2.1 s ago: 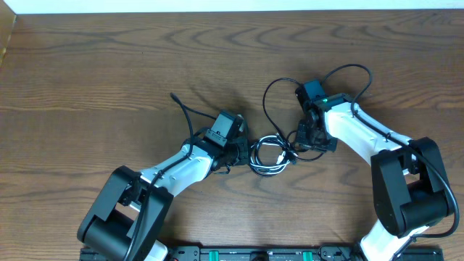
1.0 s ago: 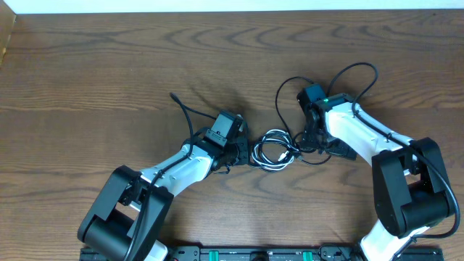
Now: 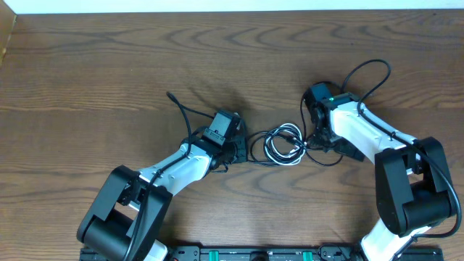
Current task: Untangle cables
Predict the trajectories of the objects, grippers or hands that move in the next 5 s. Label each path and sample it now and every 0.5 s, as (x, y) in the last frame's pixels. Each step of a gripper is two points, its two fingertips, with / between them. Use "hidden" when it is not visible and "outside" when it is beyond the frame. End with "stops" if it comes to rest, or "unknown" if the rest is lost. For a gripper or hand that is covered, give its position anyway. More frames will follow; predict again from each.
white cable: (285, 144) (275, 142) (265, 146) (262, 147) (260, 148) (258, 150) (256, 151) stops
black cable: (290, 138) (281, 136) (272, 135) (270, 135) (269, 137) (266, 139) stops
robot's left gripper: (241, 152)/(242, 152) (241, 151)/(242, 151) (236, 151)/(246, 151) (245, 153)/(260, 154) (223, 154)/(240, 154) (217, 146)/(236, 145) (220, 152)/(237, 149) stops
robot's right gripper: (328, 142)/(360, 154) (298, 138)/(330, 149) (284, 138)/(316, 146) (280, 140)/(312, 146) (279, 140)/(311, 145) (277, 139)/(309, 143) (276, 139)/(308, 144) (271, 140)/(303, 145) (268, 130)/(301, 134) (294, 140)/(330, 145) (284, 141)/(318, 146)

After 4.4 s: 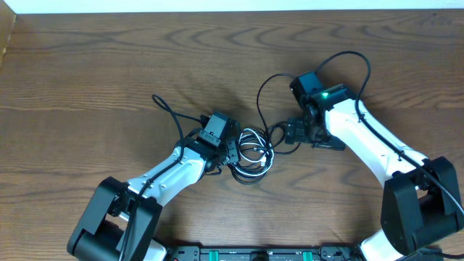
white cable: (254, 152) (254, 152) (254, 152) (254, 152) (254, 152) (291, 155) (298, 155) (280, 151) (274, 155) stops
black cable: (263, 141) (263, 141) (263, 141) (263, 141) (263, 141) (292, 155) (298, 159) (279, 154) (272, 156) stops
robot's left gripper: (220, 153)/(236, 150) (220, 153)/(236, 151) (220, 153)/(236, 150) (220, 153)/(236, 150) (220, 153)/(236, 150) (221, 154)/(237, 151) (221, 154)/(237, 151) (222, 154)/(239, 151) (234, 149)/(253, 152) (245, 156)/(264, 161) (239, 153)/(260, 157)
robot's right gripper: (294, 140)/(330, 145) (283, 139)/(318, 144) (283, 143)/(317, 149) (277, 138)/(310, 145) (277, 137)/(309, 143) (329, 164)/(361, 169) (325, 153)/(359, 165) (276, 146)/(305, 151) (280, 143)/(302, 152) (289, 151)/(304, 158) (288, 157)/(301, 161)

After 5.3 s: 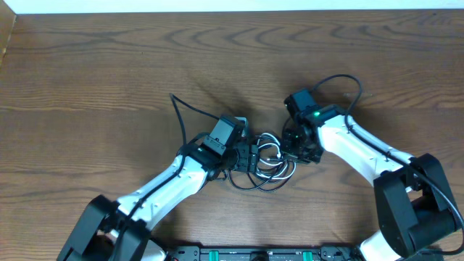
white cable: (276, 157) (254, 158) (245, 159) (239, 159) (238, 159) (238, 158) (240, 157) (242, 155) (240, 154) (240, 151) (240, 150)
black cable: (270, 157) (250, 148) (242, 147) (236, 147) (235, 147) (235, 147) (237, 145) (238, 143) (238, 142) (238, 139) (236, 138)
robot's left gripper: (233, 154)/(258, 158) (212, 155)/(239, 150) (222, 157)/(244, 144) (228, 145)/(240, 137) (228, 146)/(237, 136) (224, 139)/(227, 135) (222, 150)/(230, 142) (225, 155)/(236, 138) (229, 150)/(239, 134) (226, 157)/(241, 130) (229, 156)/(237, 123)
robot's right gripper: (286, 156)/(292, 158) (253, 135)/(253, 135) (243, 133)/(243, 133) (243, 136)/(243, 136) (242, 137)/(242, 137) (244, 136)/(244, 136) (248, 134)/(248, 134) (244, 131)/(244, 131) (242, 130)/(242, 130) (242, 127)/(242, 127) (238, 127)/(238, 127)

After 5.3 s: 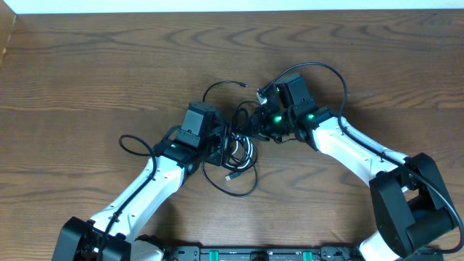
robot's left gripper: (232, 147)/(236, 128) (228, 136)/(228, 132) (224, 129)/(224, 128) (223, 128)/(224, 127) (224, 125)/(224, 124) (221, 130)/(222, 129) (224, 125)/(224, 124) (227, 130)/(228, 129) (230, 123)/(231, 122) stops
robot's right gripper: (238, 131)/(238, 131) (237, 131)/(237, 131) (234, 130)/(240, 133) (241, 130)/(242, 130) (248, 128)/(250, 129) (259, 127)/(261, 128) (254, 136)/(254, 136) (247, 136)/(247, 136) (248, 133)/(250, 134) (249, 133)/(252, 134) (247, 129)/(250, 130)

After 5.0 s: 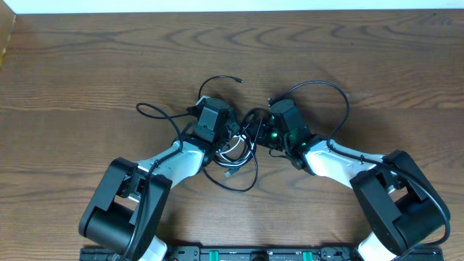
white cable: (233, 149) (236, 150) (240, 151) (241, 152) (245, 148) (254, 140) (268, 136) (287, 134) (280, 134) (284, 126) (276, 142)
black cable: (232, 140) (234, 141) (238, 142) (239, 142) (244, 141) (255, 138) (268, 137) (286, 137) (285, 136) (286, 126) (285, 139)
robot's left gripper: (233, 123)/(234, 122) (236, 124)/(237, 123) (240, 125)/(241, 125) (238, 127)/(248, 119) (237, 127)/(250, 117) (232, 129)/(246, 119) (230, 129)/(244, 119) (240, 123)/(254, 118) (248, 125)/(263, 122) stops
robot's right gripper: (247, 129)/(250, 130) (244, 126)/(248, 128) (252, 122)/(257, 125) (257, 123)/(257, 123) (263, 123)/(263, 123) (291, 117)/(291, 117) (314, 117)/(314, 117) (314, 122)/(314, 122) (298, 125)/(298, 125) (290, 124)/(290, 124) (285, 133)/(285, 133)

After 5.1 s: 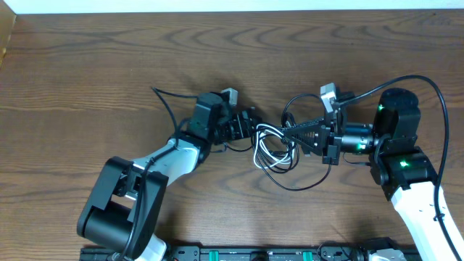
white cable: (274, 146) (283, 146) (293, 146) (300, 146) (300, 146) (300, 145) (299, 145) (299, 145) (298, 147) (292, 153) (285, 159)
black cable: (285, 143) (288, 145) (292, 147) (294, 149) (295, 149) (295, 148) (295, 148) (295, 147) (295, 149) (291, 154) (285, 159)
robot's left gripper: (245, 123)/(260, 120) (230, 121)/(245, 116) (230, 121)/(245, 116) (230, 121)/(245, 116) (230, 121)/(245, 116) (230, 121)/(245, 116) (230, 121)/(245, 116) (230, 121)/(245, 116) (231, 121)/(246, 116) (244, 124)/(258, 127) (273, 160)/(291, 172)
robot's right gripper: (286, 132)/(286, 132) (292, 141)/(302, 140) (286, 141)/(299, 136) (322, 130)/(345, 134) (327, 127)/(346, 130) (318, 119)/(330, 120) (313, 122)/(325, 124) (312, 122)/(321, 122) (321, 123)/(321, 123) (322, 137)/(322, 137) (305, 149)/(305, 149)

